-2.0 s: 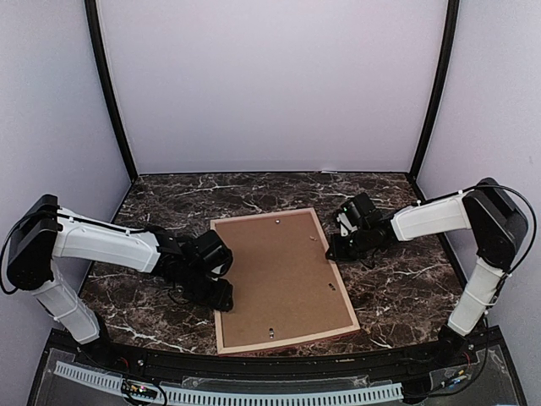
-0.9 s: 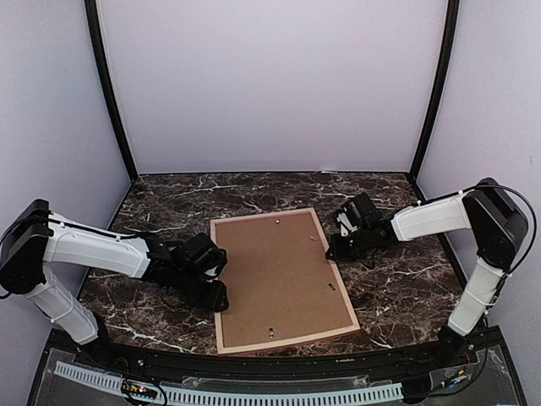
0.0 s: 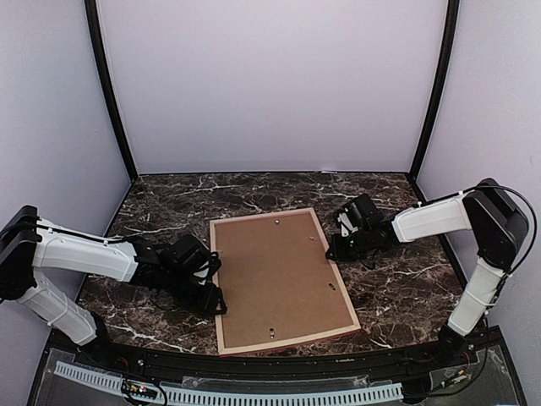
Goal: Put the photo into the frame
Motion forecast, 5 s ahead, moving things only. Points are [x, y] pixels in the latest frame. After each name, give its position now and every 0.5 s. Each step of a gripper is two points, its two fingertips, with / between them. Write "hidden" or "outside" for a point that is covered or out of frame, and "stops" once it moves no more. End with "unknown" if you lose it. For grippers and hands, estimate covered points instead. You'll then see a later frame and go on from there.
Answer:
robot's left gripper: [209, 308]/[225, 310] [208, 307]/[223, 308] [210, 305]/[224, 308] [208, 302]/[221, 306] [206, 301]/[225, 307] [208, 302]/[224, 308] [212, 303]/[221, 306] [208, 301]/[227, 306] [202, 288]/[220, 289] [212, 283]/[220, 283] [212, 276]/[219, 276]
robot's right gripper: [327, 256]/[330, 256] [327, 256]/[330, 257] [327, 256]/[330, 257] [326, 256]/[329, 256] [325, 256]/[329, 256] [325, 256]/[329, 256] [325, 256]/[329, 256] [325, 256]/[329, 256] [325, 256]/[329, 256] [326, 256]/[330, 256] [326, 264]/[339, 265]

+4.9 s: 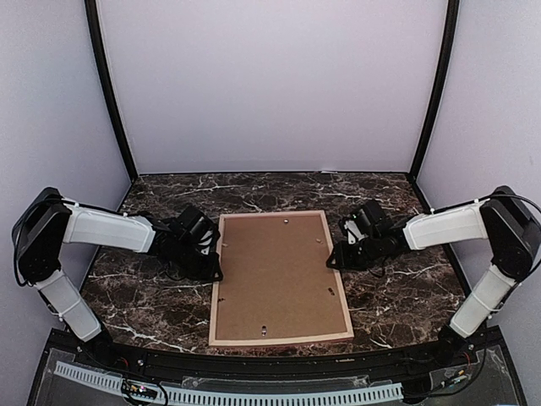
wooden picture frame: [278, 279] [274, 279] [273, 280] [272, 280] [272, 280] [271, 282] [270, 283] stops
robot's right gripper: [327, 264]/[339, 265] [326, 284]/[343, 284] [320, 292]/[339, 290] [322, 293]/[337, 290] [326, 293]/[336, 291] [326, 296]/[335, 293] [325, 301]/[337, 297] [324, 304]/[337, 301] [323, 300]/[334, 298] stops

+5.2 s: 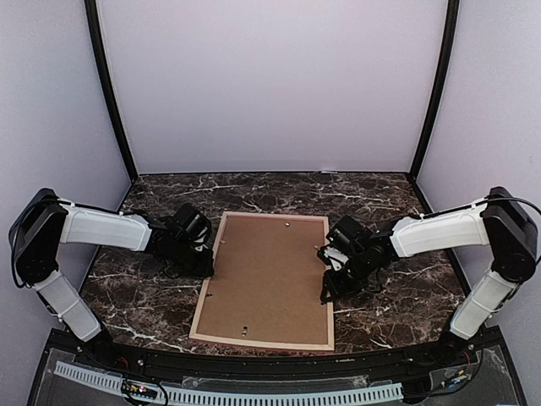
robot's right gripper: [323, 301]/[333, 298] [322, 295]/[333, 293] [317, 278]/[328, 277] [313, 252]/[329, 252] [314, 248]/[328, 247] [317, 246]/[325, 246] [318, 246]/[324, 246] [317, 246]/[324, 245] [315, 246]/[325, 244] [316, 245]/[326, 244] [319, 248]/[328, 246]

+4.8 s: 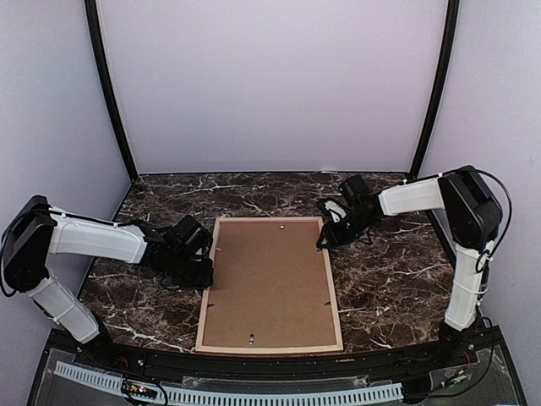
wooden picture frame: [269, 287] [270, 288] [272, 289] [273, 290] [273, 290] [275, 288] [278, 284] [278, 281] [278, 281] [277, 281] [269, 279]
robot's left gripper: [207, 283]/[212, 283] [208, 283]/[214, 283] [209, 283]/[215, 283] [211, 284]/[216, 284] [211, 283]/[216, 284] [205, 277]/[225, 279] [205, 238]/[227, 242] [209, 233]/[229, 242] [213, 226]/[230, 235] [217, 230]/[222, 233] [195, 250]/[200, 251]
robot's right gripper: [318, 247]/[327, 246] [320, 250]/[329, 246] [322, 248]/[333, 244] [330, 251]/[345, 252] [326, 276]/[343, 276] [329, 272]/[335, 271] [322, 251]/[326, 248] [315, 245]/[328, 235] [329, 247]/[345, 240] [343, 259]/[360, 256] [355, 268]/[375, 269]

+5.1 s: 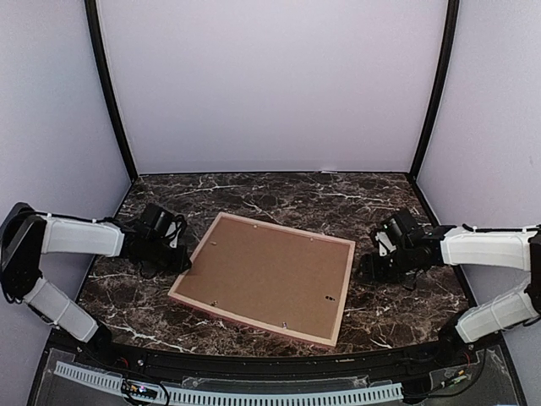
wooden picture frame: [267, 278] [270, 293] stops
robot's left gripper: [186, 265]/[191, 266] [182, 304]/[193, 303] [178, 277]/[202, 278] [186, 259]/[210, 265] [193, 267]/[214, 273] [194, 265]/[208, 267] [195, 263]/[205, 264] [196, 265]/[205, 265] [194, 268]/[203, 268] [188, 265]/[204, 265] [181, 273]/[199, 273]
robot's right gripper: [355, 276]/[374, 278] [343, 279]/[361, 281] [348, 277]/[354, 277] stops

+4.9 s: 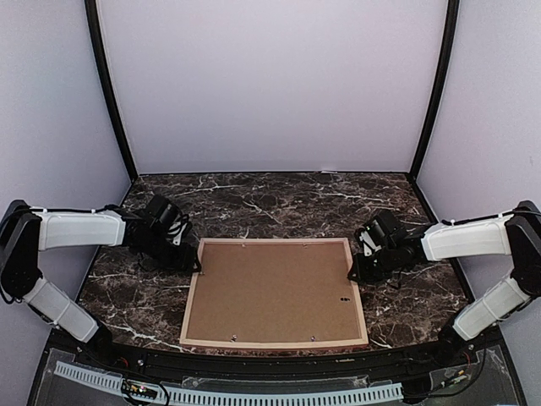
robot's left gripper: [183, 268]/[200, 269] [184, 283]/[199, 283] [192, 286]/[201, 286] [194, 285]/[202, 284] stops
robot's right gripper: [350, 276]/[357, 276] [350, 276]/[357, 276] [349, 276]/[359, 276] [345, 273]/[361, 273] [346, 290]/[365, 290] [344, 298]/[363, 296] [346, 298]/[363, 295] [348, 296]/[362, 293] stops

